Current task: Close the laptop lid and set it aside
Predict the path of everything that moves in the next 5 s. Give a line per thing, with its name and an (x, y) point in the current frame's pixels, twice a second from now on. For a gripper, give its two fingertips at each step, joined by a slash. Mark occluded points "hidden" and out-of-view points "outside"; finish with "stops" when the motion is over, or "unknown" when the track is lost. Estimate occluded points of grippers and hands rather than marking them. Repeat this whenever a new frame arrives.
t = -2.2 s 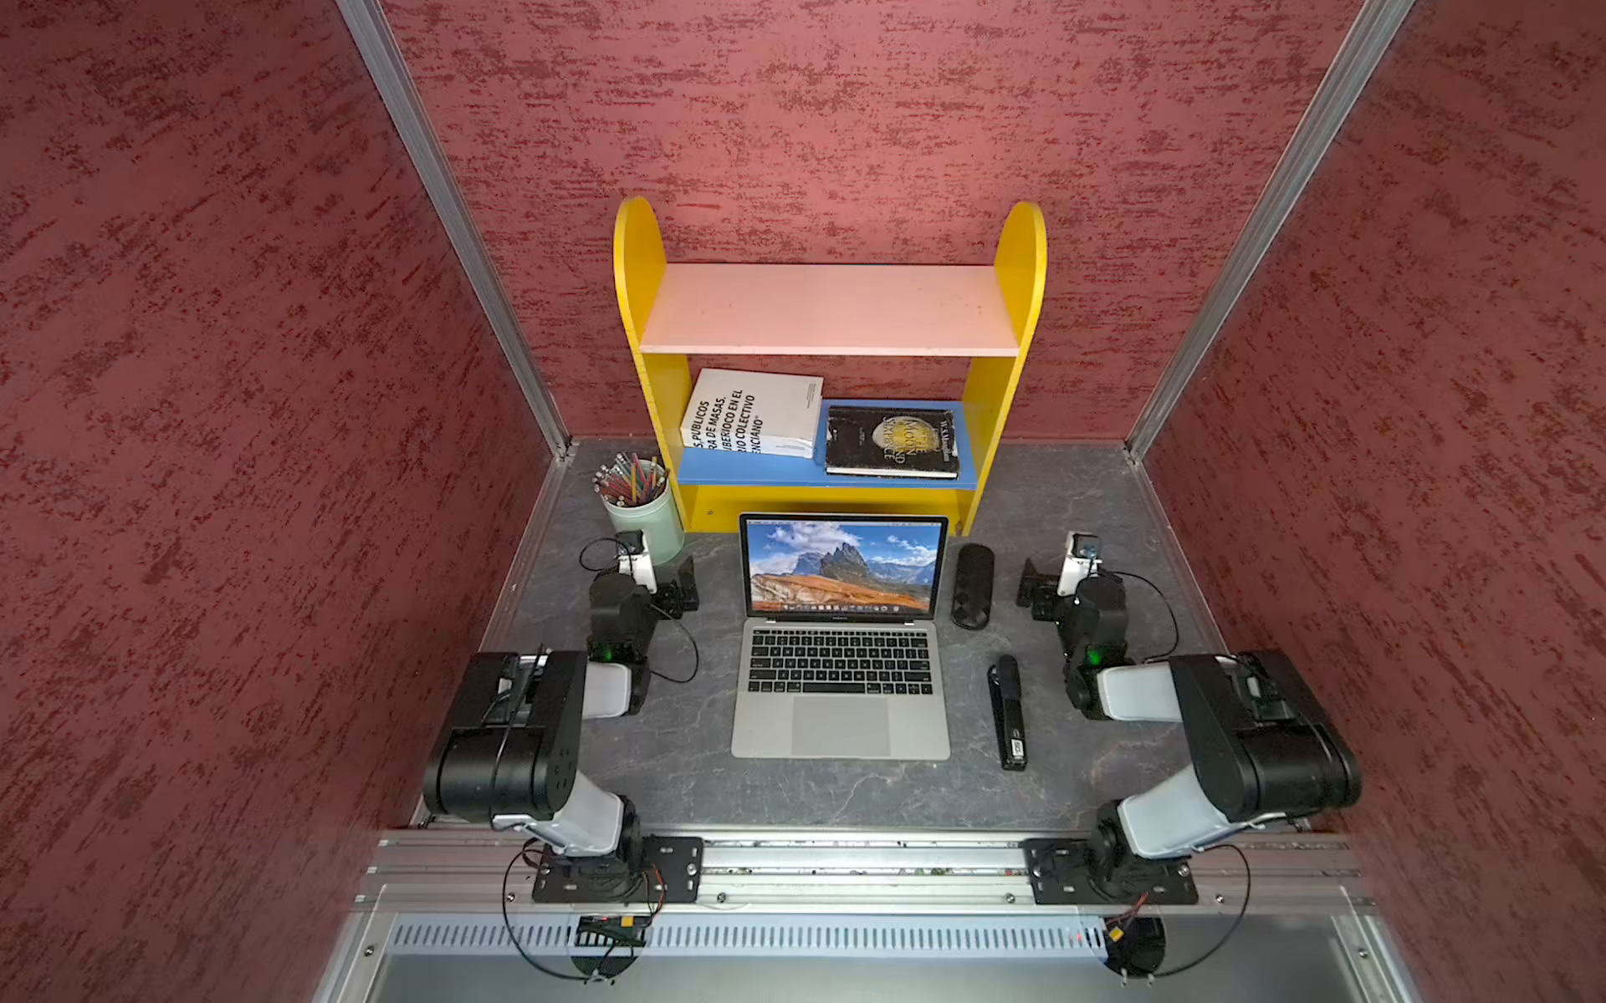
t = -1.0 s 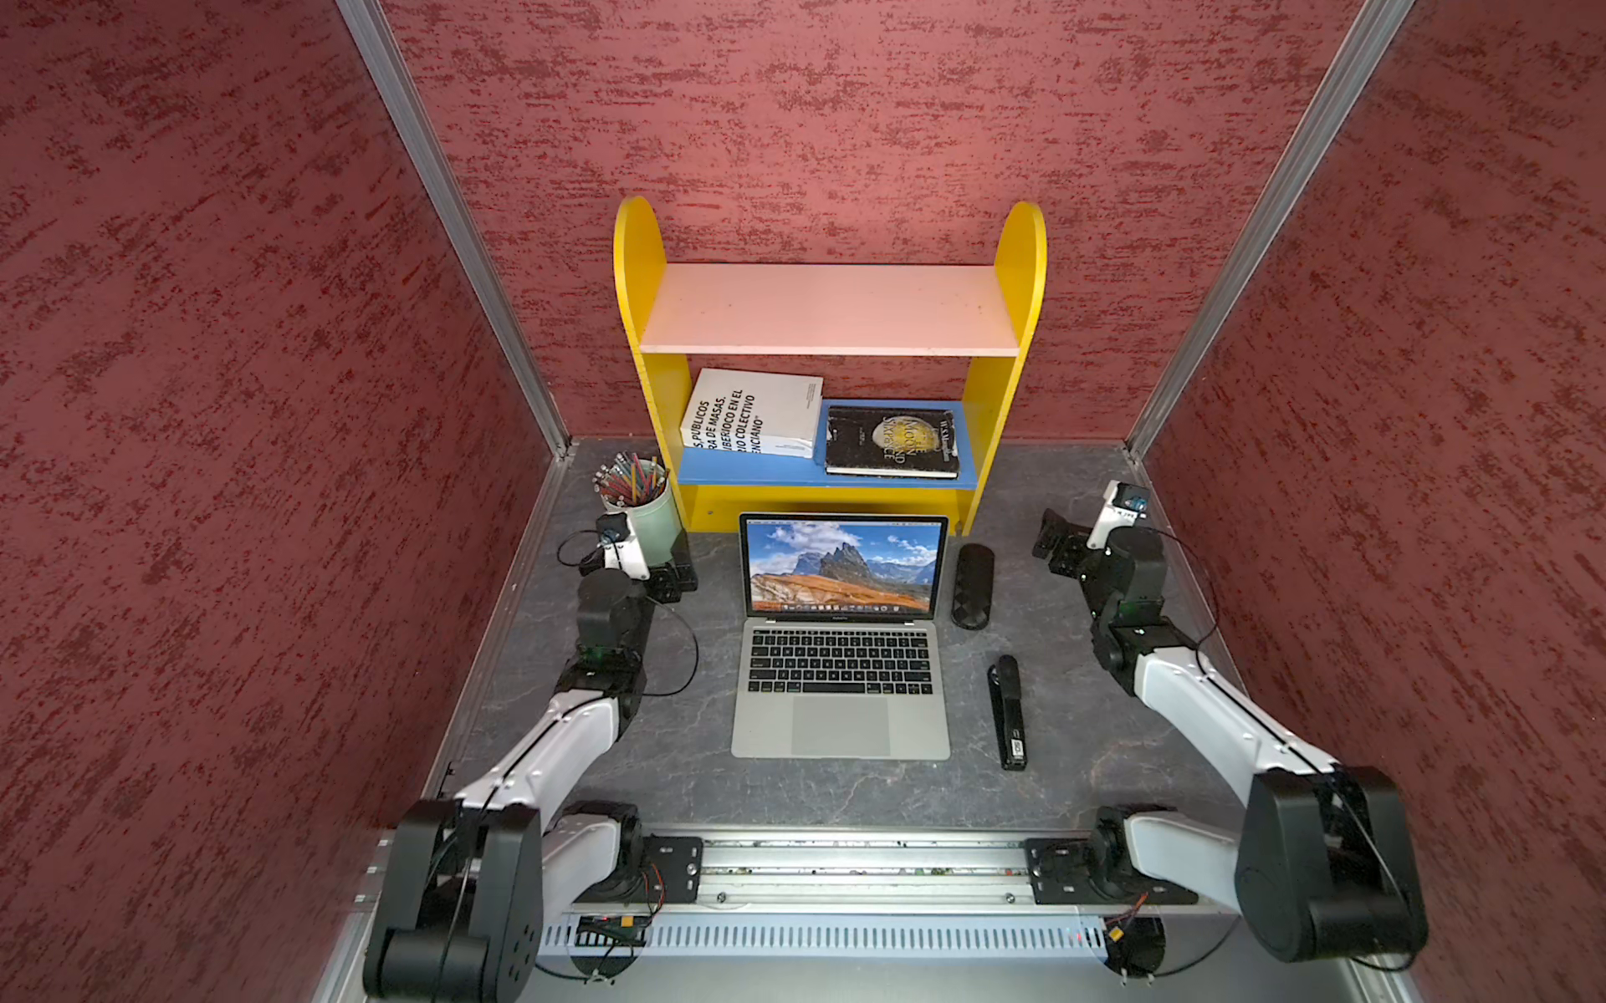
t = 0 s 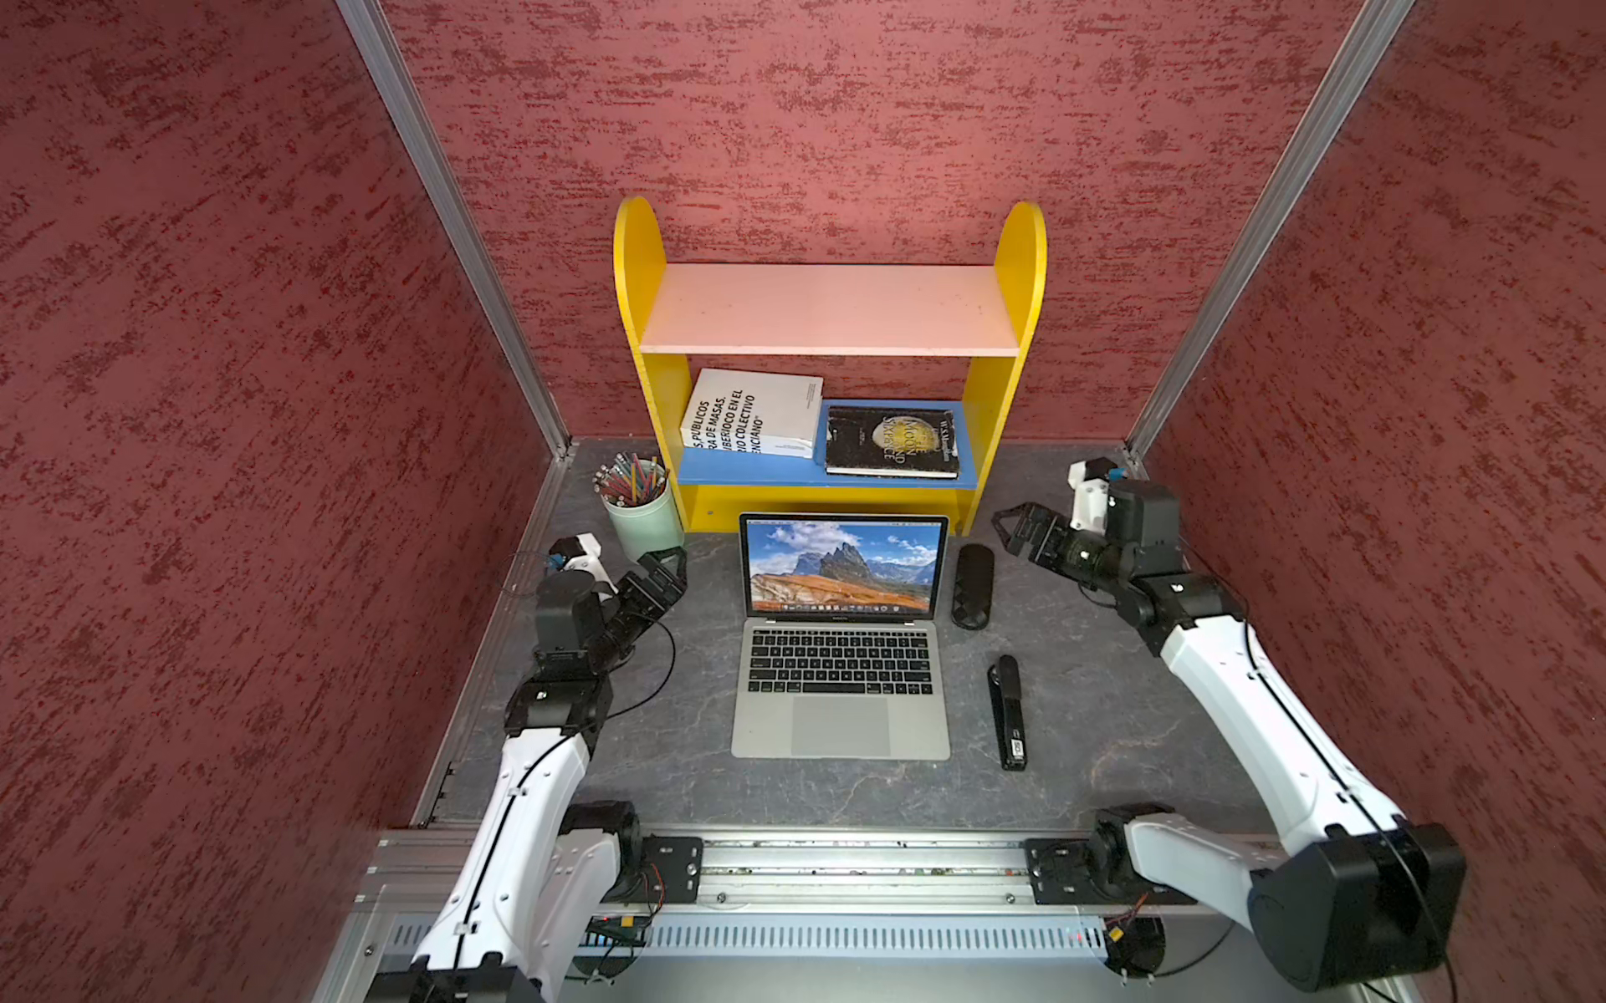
robot's right gripper: (992, 517)/(1039, 538) (925, 488)/(974, 500) (861, 472)/(912, 479) (825, 473)/(878, 478) (819, 480)/(872, 485) (820, 492)/(872, 496) (819, 497)/(871, 502) (822, 511)/(872, 514) (817, 519)/(866, 520) (815, 528)/(864, 527) (814, 537)/(864, 534)

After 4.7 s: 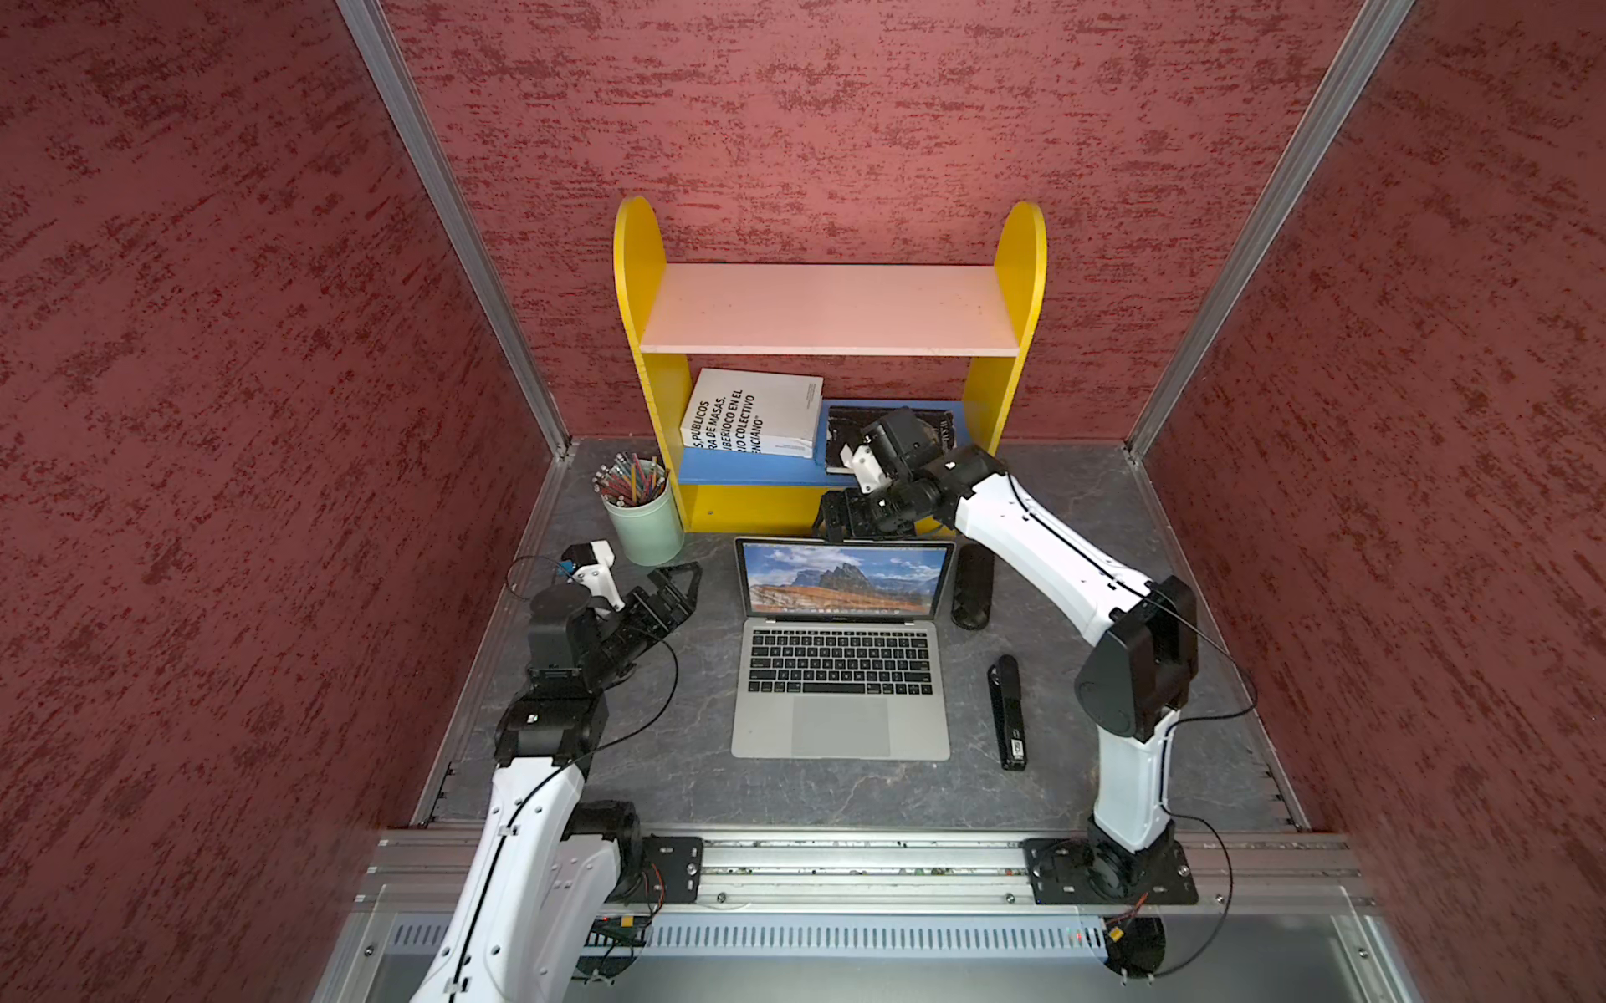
silver laptop: (841, 649) (841, 653) (841, 659) (841, 669) (841, 680) stops
robot's right gripper: (815, 532)/(865, 531) (813, 542)/(864, 538) (813, 557)/(865, 552) (812, 575)/(864, 569) (812, 600)/(866, 591) (813, 613)/(868, 603) (817, 625)/(872, 615) (816, 636)/(871, 624) (817, 651)/(872, 639) (816, 655)/(871, 642) (818, 668)/(873, 654)

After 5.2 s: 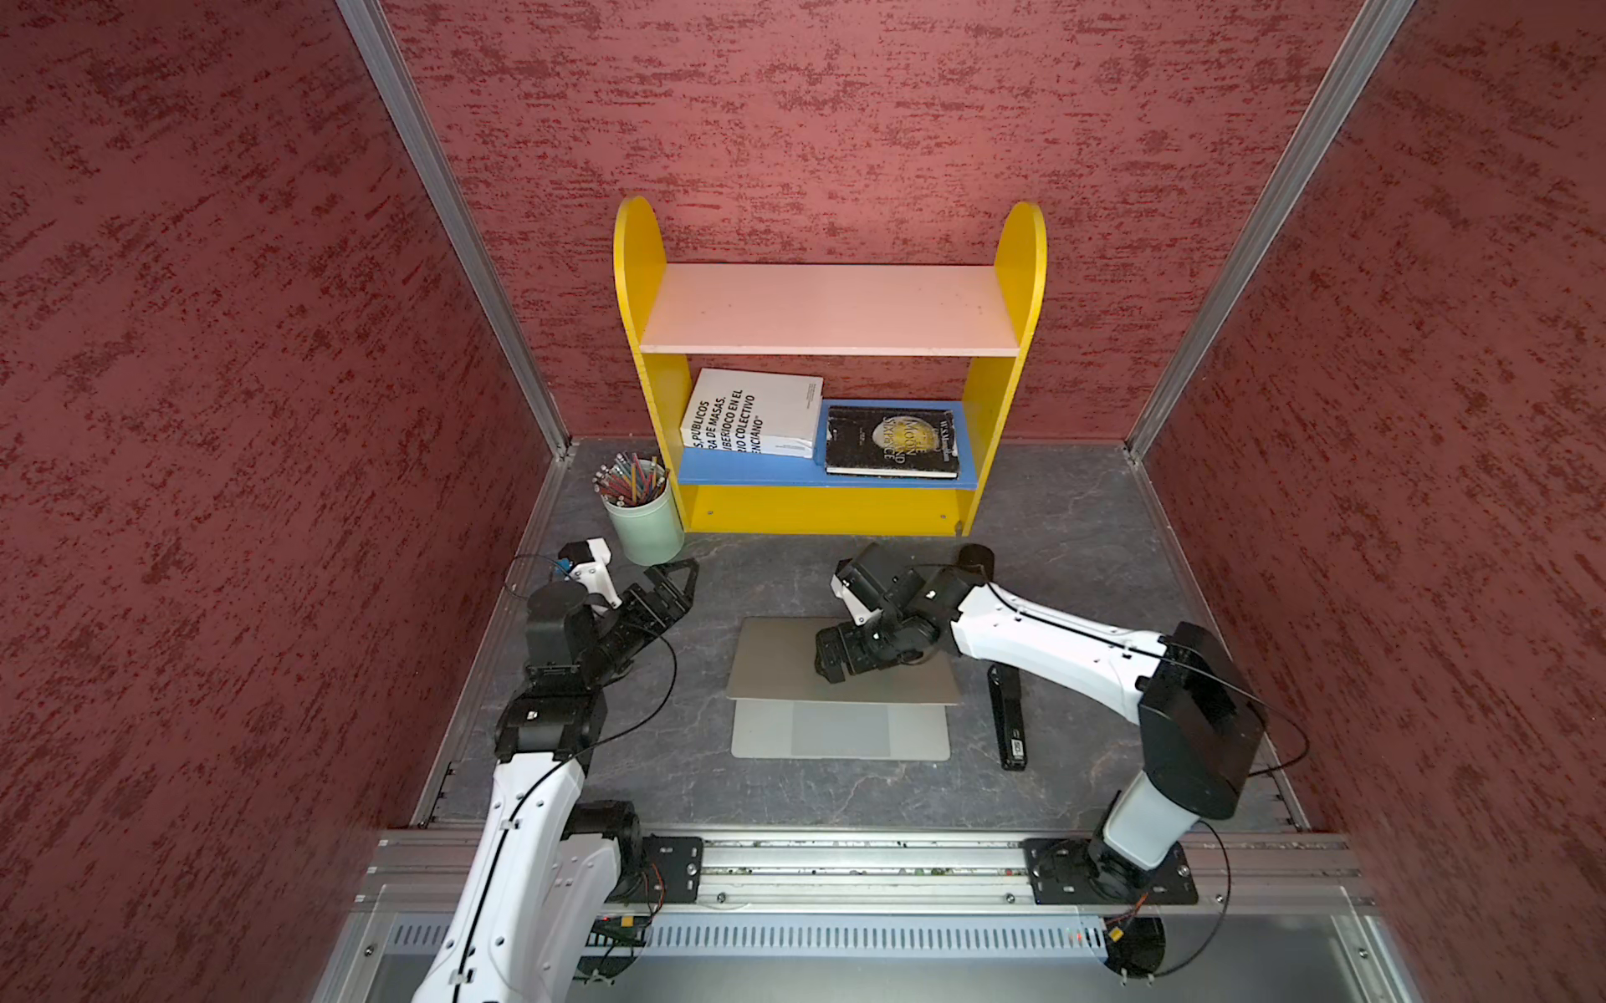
robot's left gripper: (659, 594)/(695, 564) (659, 595)/(695, 564) (659, 596)/(695, 565) (670, 605)/(707, 574) (710, 641)/(754, 615) (732, 694)/(785, 674) (730, 711)/(784, 695) (732, 716)/(787, 702) (738, 702)/(779, 686) stops
robot's right gripper: (817, 670)/(872, 656) (817, 685)/(871, 670) (821, 699)/(875, 684) (835, 699)/(891, 684) (878, 713)/(937, 705) (903, 730)/(961, 734) (895, 711)/(946, 725) (891, 703)/(938, 719) (894, 696)/(937, 714) stops

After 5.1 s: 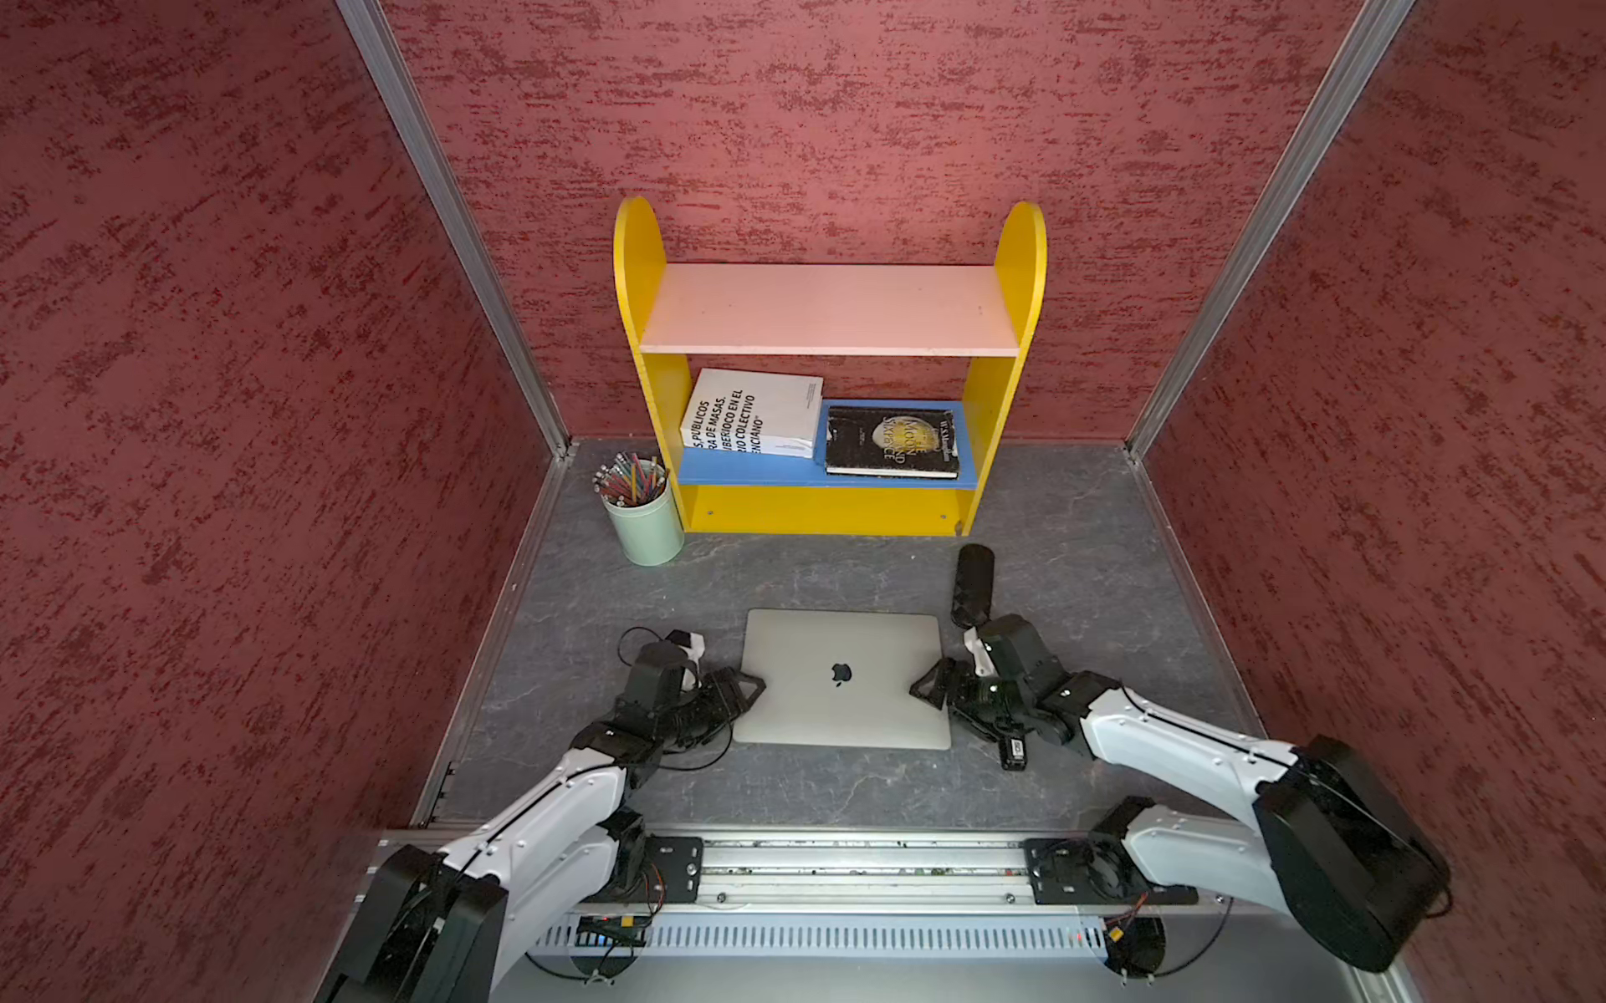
silver laptop: (843, 680) (829, 659) (833, 645) (833, 628) (833, 590) (833, 545) (832, 508) (829, 473) (824, 435) (817, 402) (816, 369)
robot's left gripper: (745, 705)/(768, 686) (764, 694)/(779, 679) (769, 683)/(778, 670) (770, 666)/(776, 655) (770, 629)/(775, 618) (768, 582)/(773, 572) (762, 547)/(767, 537) (759, 514)/(765, 503) (770, 485)/(776, 475) (768, 456)/(773, 444) (774, 421)/(779, 408)
robot's right gripper: (906, 692)/(939, 715) (895, 672)/(917, 693) (900, 669)/(917, 686) (909, 656)/(918, 668) (915, 620)/(920, 631) (919, 575)/(923, 585) (919, 542)/(922, 552) (919, 513)/(923, 522) (909, 483)/(911, 493) (905, 456)/(908, 465) (893, 418)/(896, 428)

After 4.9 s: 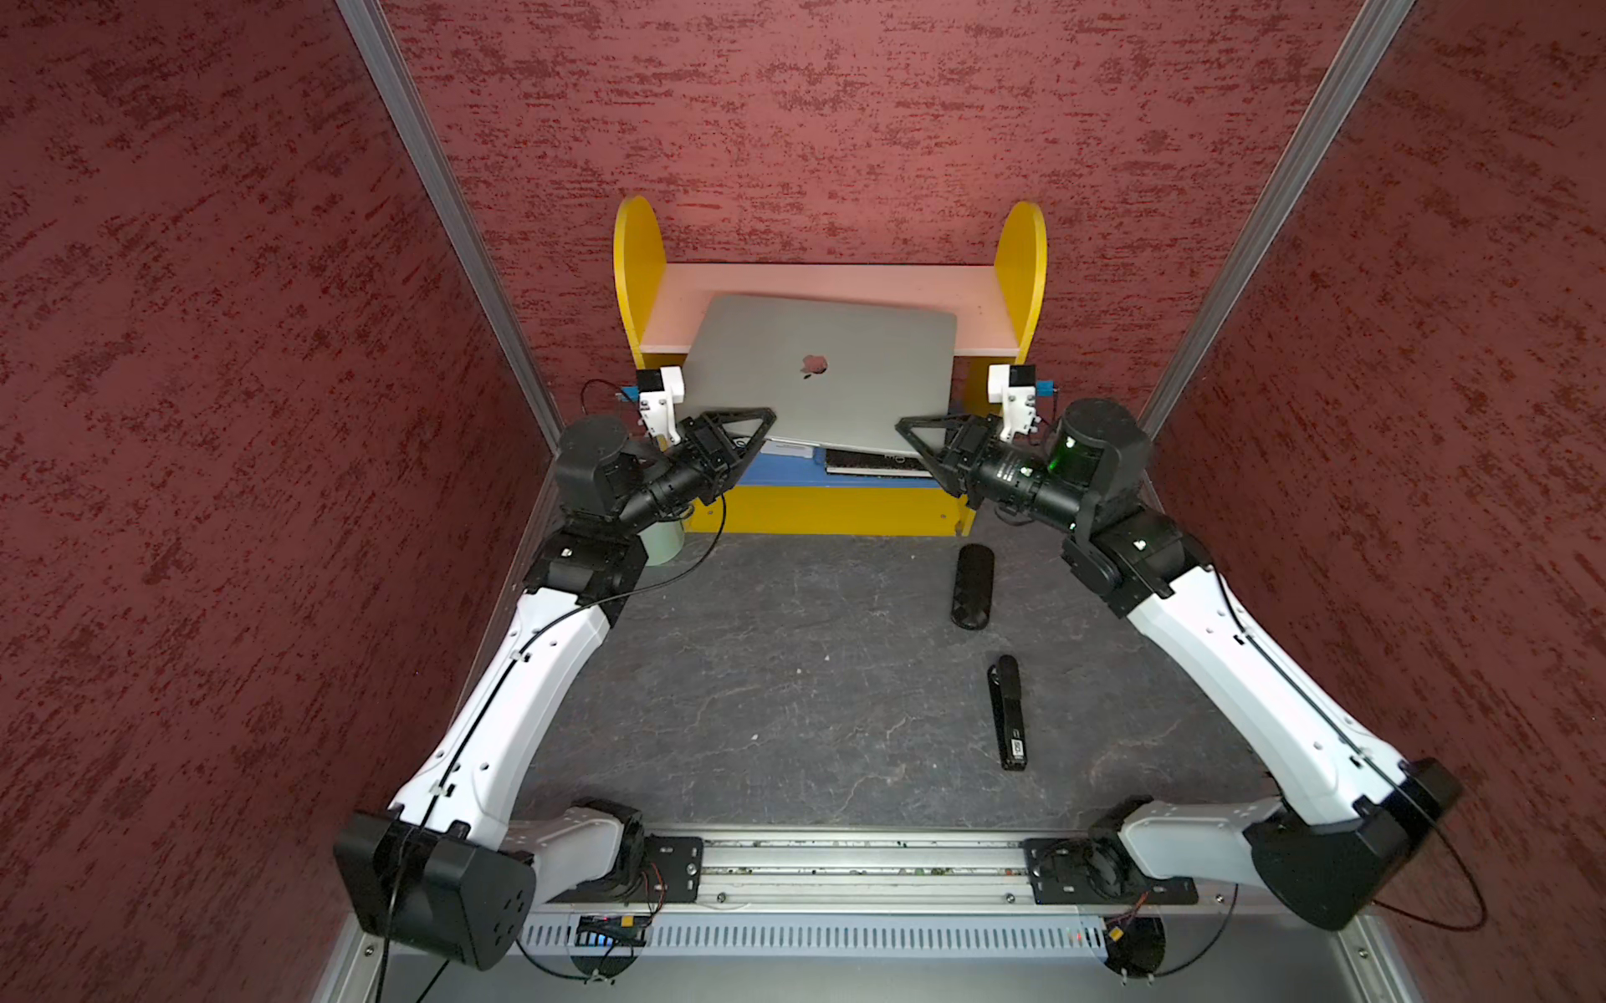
silver laptop: (816, 376) (816, 341) (824, 332) (826, 321) (826, 323) (825, 323) (820, 323) (818, 323) (817, 320) stops
robot's left gripper: (770, 428)/(775, 416) (789, 396)/(794, 383) (803, 372)/(809, 357) (806, 355)/(815, 329) (804, 364)/(818, 323) (791, 366)/(807, 324) (767, 390)/(780, 356) (766, 396)/(774, 376) (765, 388)/(770, 376) (769, 376)/(773, 365) (771, 365)/(776, 354)
robot's right gripper: (896, 428)/(899, 437) (891, 388)/(895, 398) (899, 362)/(902, 373) (895, 346)/(901, 367) (905, 346)/(914, 378) (920, 346)/(930, 378) (921, 386)/(929, 411) (879, 391)/(884, 404) (868, 381)/(873, 392) (876, 368)/(881, 379) (882, 356)/(887, 369)

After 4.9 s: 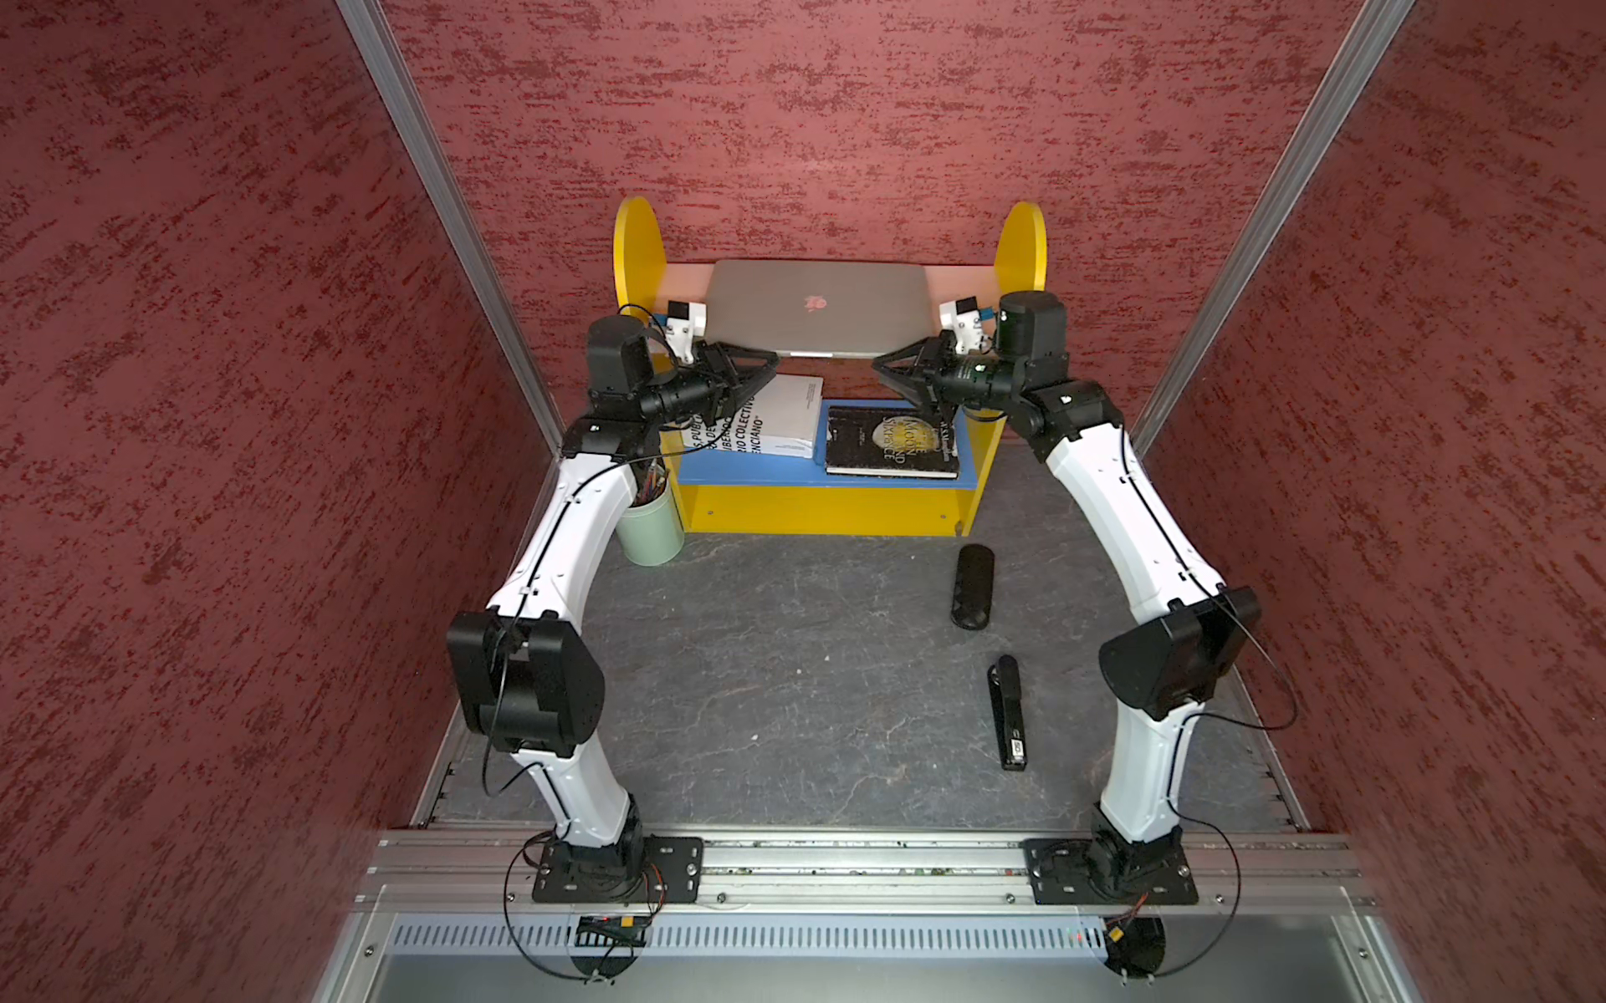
robot's left gripper: (771, 369)/(775, 357) (773, 358)/(777, 346) (773, 352)/(777, 342) (773, 352)/(777, 342) (773, 355)/(778, 341) (765, 370)/(772, 351) (731, 415)/(747, 390) (689, 458)/(719, 442) (648, 490)/(692, 477) (617, 547)/(666, 521) (580, 612)/(632, 576)
robot's right gripper: (881, 359)/(887, 371) (882, 351)/(888, 364) (884, 349)/(889, 362) (887, 344)/(891, 355) (889, 343)/(895, 357) (903, 359)/(912, 382) (925, 388)/(939, 415) (957, 452)/(986, 469) (1027, 502)/(1079, 505) (1068, 530)/(1132, 548) (1073, 555)/(1137, 583)

